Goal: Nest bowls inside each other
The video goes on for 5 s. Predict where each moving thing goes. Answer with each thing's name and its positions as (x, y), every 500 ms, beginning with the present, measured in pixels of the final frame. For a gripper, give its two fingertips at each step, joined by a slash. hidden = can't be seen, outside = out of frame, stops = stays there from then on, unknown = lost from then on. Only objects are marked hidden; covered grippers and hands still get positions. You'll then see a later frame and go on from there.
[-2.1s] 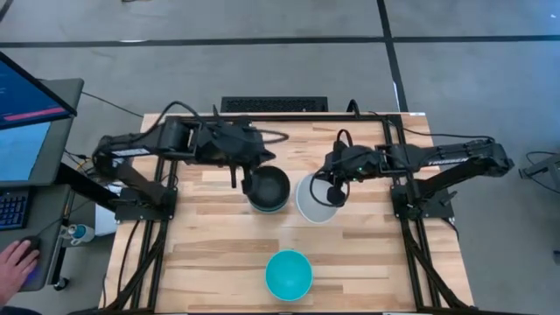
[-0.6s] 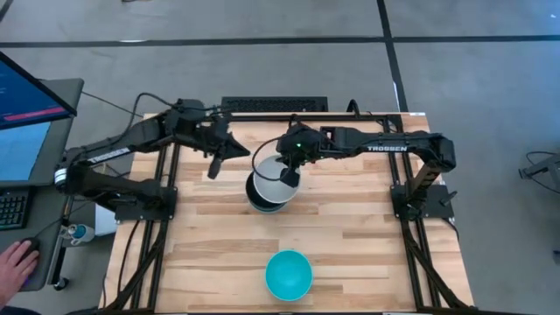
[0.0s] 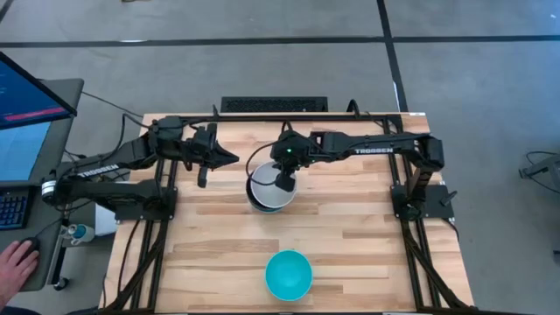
white bowl: (273, 185) (273, 186) (282, 193) (286, 199) (285, 200) (284, 202) (284, 205) stops
black bowl: (268, 188) (272, 189) (281, 196) (285, 202) (284, 204) (284, 205) stops
blue bowl: (269, 192) (272, 192) (281, 199) (284, 204) (284, 207) (284, 208) stops
robot's left gripper: (239, 158)/(239, 159) (239, 157)/(239, 157) (239, 156)/(239, 157) (239, 156)/(239, 157) (239, 156)/(239, 157) (239, 156)/(239, 157) (239, 156)/(239, 157) (239, 156)/(239, 157) (241, 166)/(241, 166) (251, 208)/(251, 209) (271, 237)/(271, 237)
robot's right gripper: (274, 166)/(274, 166) (274, 170)/(274, 170) (289, 178)/(289, 178) (284, 183)/(284, 179) (284, 185)/(285, 178) (284, 180)/(284, 179) (284, 185)/(284, 185) (279, 189)/(279, 182) (292, 193)/(292, 185) (292, 191)/(291, 184) (313, 220)/(311, 214)

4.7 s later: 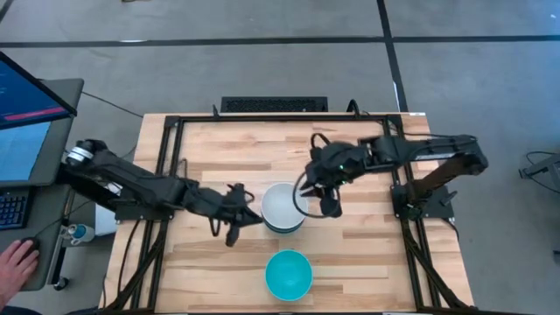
robot's left gripper: (263, 220)/(263, 220) (275, 252)/(276, 252) (273, 257)/(273, 257) (273, 256)/(273, 256) (273, 260)/(273, 260) (273, 256)/(273, 257) (272, 257)/(272, 257) (274, 255)/(274, 256) (277, 256)/(279, 258) (288, 243)/(289, 246) (268, 244)/(270, 247)
robot's right gripper: (300, 196)/(299, 189) (321, 232)/(318, 226) (326, 238)/(323, 232) stops

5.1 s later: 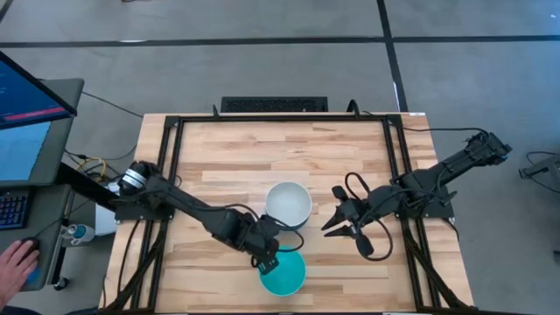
turquoise bowl: (283, 271) (282, 271) (280, 270) (277, 270) (275, 268) (282, 218) (283, 211) (285, 205) stops
robot's left gripper: (267, 246)/(269, 249) (264, 250)/(266, 253) (266, 254)/(268, 257) (267, 249)/(267, 250) (266, 245)/(266, 245) (268, 198)/(268, 198) (274, 174)/(274, 174) (270, 182)/(270, 182) (275, 185)/(276, 187) (285, 183)/(286, 187) (283, 177)/(285, 180)
robot's right gripper: (325, 236)/(322, 230) (323, 232)/(320, 225) (322, 232)/(320, 225) (322, 232)/(320, 225) (323, 233)/(320, 227) (326, 224)/(324, 217) (339, 215)/(337, 209) (335, 208)/(334, 202) stops

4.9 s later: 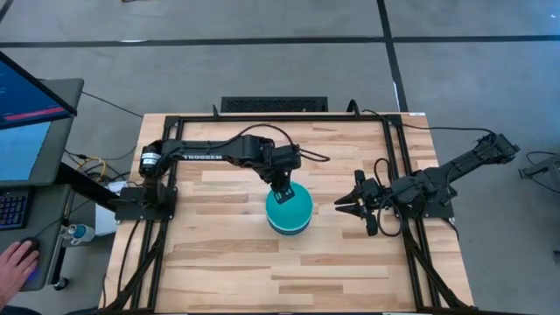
robot's left gripper: (282, 180)/(284, 184) (297, 161)/(299, 165) (290, 163)/(292, 168) (236, 136)/(240, 141) (206, 141)/(210, 146) (221, 163)/(223, 166) (223, 163)/(225, 167) (226, 167)/(227, 170) (228, 174)/(228, 177) (228, 177)/(229, 180) (226, 184)/(226, 187)
robot's right gripper: (335, 209)/(334, 203) (336, 205)/(335, 200) (361, 193)/(358, 187) (385, 182)/(382, 177) (387, 182)/(383, 176) (382, 185)/(379, 179) (374, 188)/(371, 183) (362, 198)/(360, 193) (358, 197)/(356, 191) stops

